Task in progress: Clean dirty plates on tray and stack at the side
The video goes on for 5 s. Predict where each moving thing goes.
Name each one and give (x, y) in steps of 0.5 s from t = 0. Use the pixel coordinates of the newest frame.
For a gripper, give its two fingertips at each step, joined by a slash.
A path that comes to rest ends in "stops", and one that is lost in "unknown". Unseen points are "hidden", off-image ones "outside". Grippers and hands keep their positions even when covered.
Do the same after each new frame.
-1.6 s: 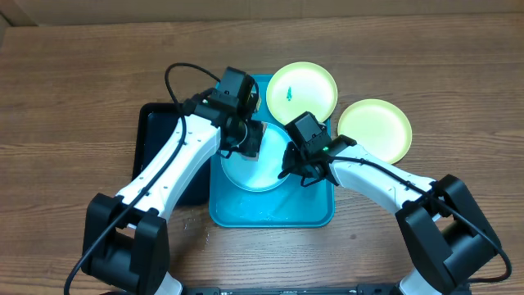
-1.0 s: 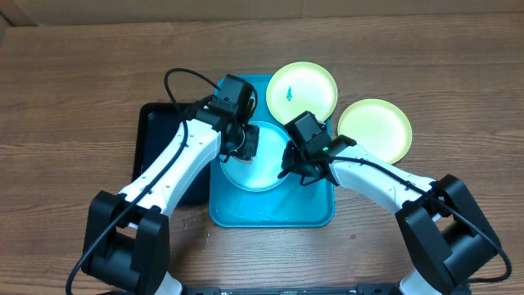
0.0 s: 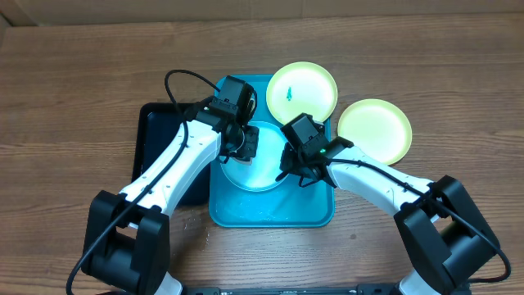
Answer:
green scrub sponge: (246, 146) (246, 146) (246, 146) (245, 146) (243, 146) (244, 148) (243, 149) (250, 132) (241, 135) (237, 143) (239, 147)
robot's left gripper: (243, 147)/(243, 147) (243, 147)/(243, 147) (242, 147)/(242, 147) (240, 148)/(241, 148) (239, 148)/(239, 148) (239, 149)/(240, 149) (240, 152)/(240, 152) (251, 141)/(251, 141) (239, 139)/(240, 139) (238, 148)/(238, 148) (236, 153)/(236, 153)

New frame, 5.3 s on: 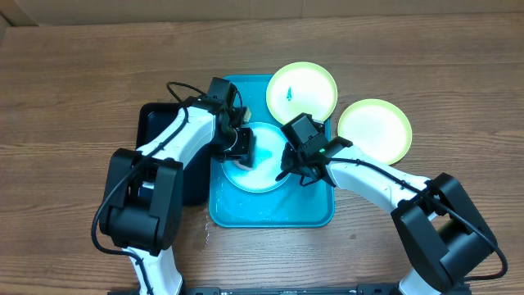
green scrub sponge: (245, 152) (244, 145) (243, 139) (257, 158) (267, 143) (248, 145) (257, 155) (260, 140) (244, 150) (251, 148) (246, 148)
robot's left gripper: (247, 157)/(247, 157) (260, 137)/(260, 137) (242, 144)/(242, 144) (251, 163)/(251, 163) (270, 146)/(270, 146) (245, 145)/(245, 145) (251, 156)/(251, 156) (265, 136)/(265, 136) (240, 157)/(240, 157) (263, 161)/(263, 161) (243, 148)/(243, 148)

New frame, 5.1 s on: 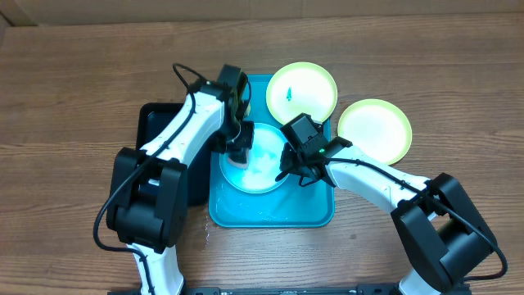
light blue plate: (255, 158) (255, 160) (255, 160) (255, 160) (255, 160) (255, 160) (255, 160) (255, 158) (254, 157) (240, 148) (213, 143)
green scrub sponge: (240, 149) (267, 166) (202, 138) (192, 148) (182, 158) (177, 162) (177, 162) (177, 162) (177, 162) (177, 162) hidden
robot's left gripper: (240, 152)/(240, 152) (264, 166)/(264, 166) (203, 141)/(203, 141) (176, 160)/(176, 160) (165, 166)/(190, 163) (137, 123)/(171, 112) (105, 137)/(151, 115) stops
robot's right gripper: (292, 163)/(292, 163) (292, 163)/(293, 163) (292, 163)/(292, 163) (292, 163)/(292, 163) (292, 163)/(292, 163) (289, 162)/(294, 162) (290, 162)/(292, 163) (290, 163)/(290, 163) (290, 161)/(290, 161) (285, 146)/(285, 146) (268, 132)/(268, 132)

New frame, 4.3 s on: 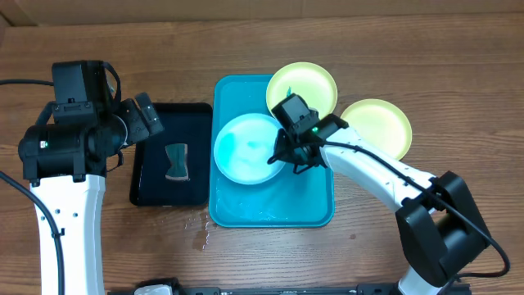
light blue plate: (251, 149) (224, 145) (198, 141) (171, 137) (162, 118) (153, 99) (147, 86) (143, 79) (144, 71) (167, 87) (222, 96)
robot's right gripper: (287, 153)/(287, 153) (279, 137)/(279, 137) (242, 135)/(242, 135) (215, 132)/(215, 132) (201, 94)/(202, 94) (192, 72)/(192, 72) (189, 65)/(189, 65) (188, 61)/(188, 61) (195, 61)/(195, 61) (216, 84)/(217, 84) (266, 106)/(266, 106)

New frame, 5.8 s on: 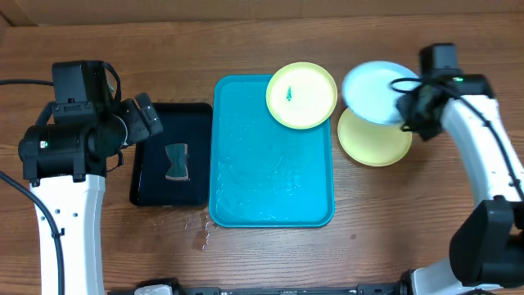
light blue plate: (382, 93) (399, 107) (389, 124) (378, 132) stops
robot's right gripper: (414, 124)/(414, 124) (423, 137)/(423, 137) (408, 158)/(408, 158) (397, 162)/(397, 163) (374, 146)/(398, 173) (356, 136)/(374, 146) (346, 112)/(365, 120) (341, 82)/(361, 87) (327, 84)/(345, 86) (330, 90)/(344, 91) (332, 93)/(338, 94)

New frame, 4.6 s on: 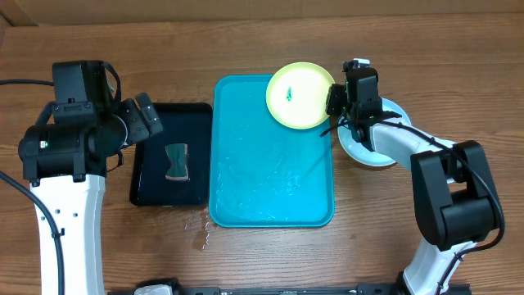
yellow plate with teal smear: (301, 95) (293, 104) (286, 112) (273, 132) (267, 146) stops
robot's left gripper: (105, 137)/(151, 115) (105, 137)/(151, 115) (105, 137)/(151, 115) (105, 137)/(151, 115) (105, 137)/(151, 115) (105, 137)/(151, 115) (105, 137)/(151, 115) (108, 136)/(153, 114) (136, 149)/(165, 135) (165, 168)/(169, 166) (171, 166)/(185, 161)
robot's right gripper: (331, 90)/(343, 91) (334, 94)/(334, 94) (331, 102)/(331, 102) (305, 141)/(305, 141) (302, 144)/(310, 147) (300, 147)/(316, 152) (299, 152)/(320, 156) stops

